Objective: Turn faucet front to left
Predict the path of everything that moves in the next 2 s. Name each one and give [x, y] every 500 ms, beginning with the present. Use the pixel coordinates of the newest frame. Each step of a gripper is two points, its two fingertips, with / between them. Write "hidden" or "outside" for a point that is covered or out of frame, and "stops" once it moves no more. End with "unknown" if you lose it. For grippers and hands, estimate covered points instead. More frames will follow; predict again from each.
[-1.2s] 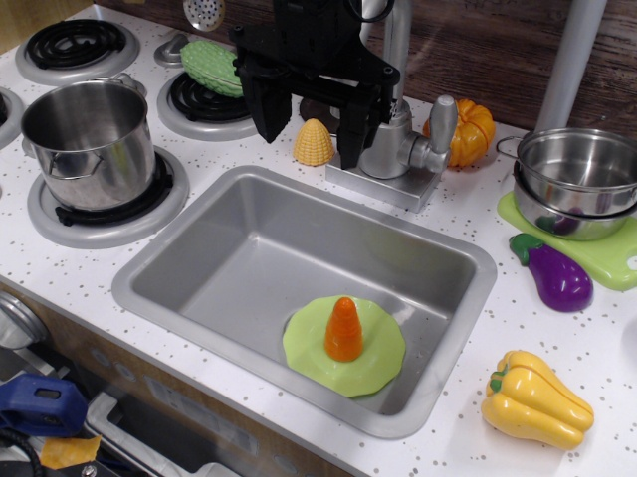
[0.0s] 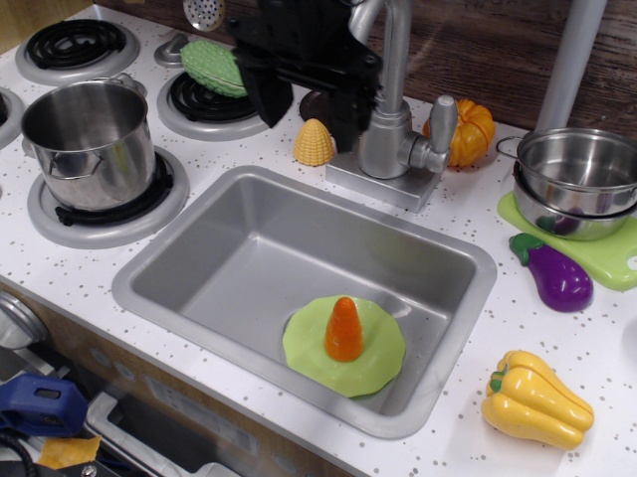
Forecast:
silver faucet spout: [374, 46] [374, 46] [372, 43] [364, 39] [349, 30]
black robot gripper: [272, 126]/[344, 151] [281, 102]/[352, 125] [299, 89]/[352, 107] [305, 84]/[340, 97] [283, 69]/[309, 81]

